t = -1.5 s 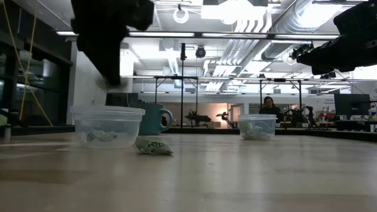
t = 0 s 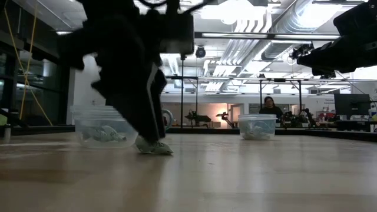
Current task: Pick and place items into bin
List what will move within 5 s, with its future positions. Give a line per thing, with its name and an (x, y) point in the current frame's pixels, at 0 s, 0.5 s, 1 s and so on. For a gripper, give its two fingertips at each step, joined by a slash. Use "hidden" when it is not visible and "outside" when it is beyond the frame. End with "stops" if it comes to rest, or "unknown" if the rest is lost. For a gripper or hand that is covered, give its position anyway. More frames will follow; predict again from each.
green printed packet: (153, 147) (141, 129) (128, 111) (117, 100) (108, 119) (101, 134) stops
green printed packet: hidden hidden hidden hidden hidden hidden hidden hidden (140, 95) (121, 93) (109, 117)
robot's left gripper: (163, 133)/(157, 137) (162, 147)/(155, 153) (173, 91)/(171, 91) (116, 102)/(113, 103) (122, 94)/(117, 96) (130, 98)/(136, 98) (106, 126)/(111, 131) (106, 136)/(109, 139) (130, 113)/(130, 113) (124, 96)/(124, 96) (106, 94)/(101, 97)

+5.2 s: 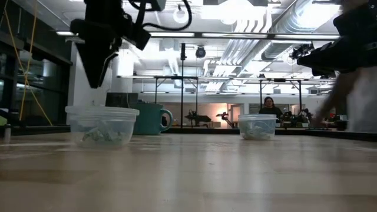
green printed packet: hidden hidden hidden hidden hidden (117, 99) (114, 91) (110, 128) stops
robot's left gripper: (99, 86)/(96, 89) (101, 86)/(104, 86) (94, 120)/(95, 121) (99, 131)/(101, 133) (93, 137)/(93, 138) (121, 97)/(121, 97) (111, 86)/(110, 85) (136, 78)/(137, 77) (134, 47)/(132, 42) (105, 43)/(104, 42) (100, 50)/(98, 49)

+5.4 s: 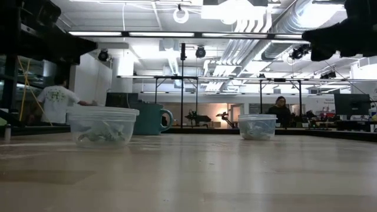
robot's left gripper: (97, 46)/(96, 44) (96, 46)/(93, 44) (94, 45)/(93, 44) (91, 44)/(89, 43) stops
robot's right gripper: (303, 34)/(303, 34) (308, 27)/(308, 27) (295, 49)/(295, 49) (296, 50)/(296, 50) (296, 52)/(296, 52) stops

